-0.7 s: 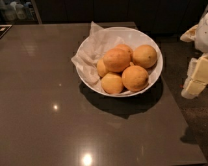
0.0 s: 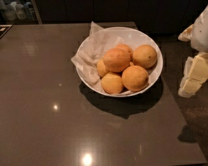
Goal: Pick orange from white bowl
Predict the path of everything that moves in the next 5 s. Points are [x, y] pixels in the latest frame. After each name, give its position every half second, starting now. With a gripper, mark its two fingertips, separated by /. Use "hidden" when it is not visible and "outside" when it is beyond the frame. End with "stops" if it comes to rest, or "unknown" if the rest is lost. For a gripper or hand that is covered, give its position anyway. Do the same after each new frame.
white gripper with cream fingers: [184, 95]/[180, 38] [169, 85]/[168, 34] [154, 76]/[155, 30] [144, 76]/[143, 29] [133, 76]/[133, 29] [125, 75]/[125, 30] [119, 74]/[120, 32] [116, 73]/[117, 33] [116, 74]/[118, 36] [118, 74]/[120, 40] [119, 72]/[121, 46]

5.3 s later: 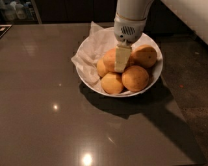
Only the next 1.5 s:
reddish orange: [117, 60] [116, 56] [114, 54] [113, 53]
white gripper with cream fingers: [119, 70]/[121, 49] [119, 66]/[121, 45] [119, 64]/[120, 42] [118, 63]/[120, 41]

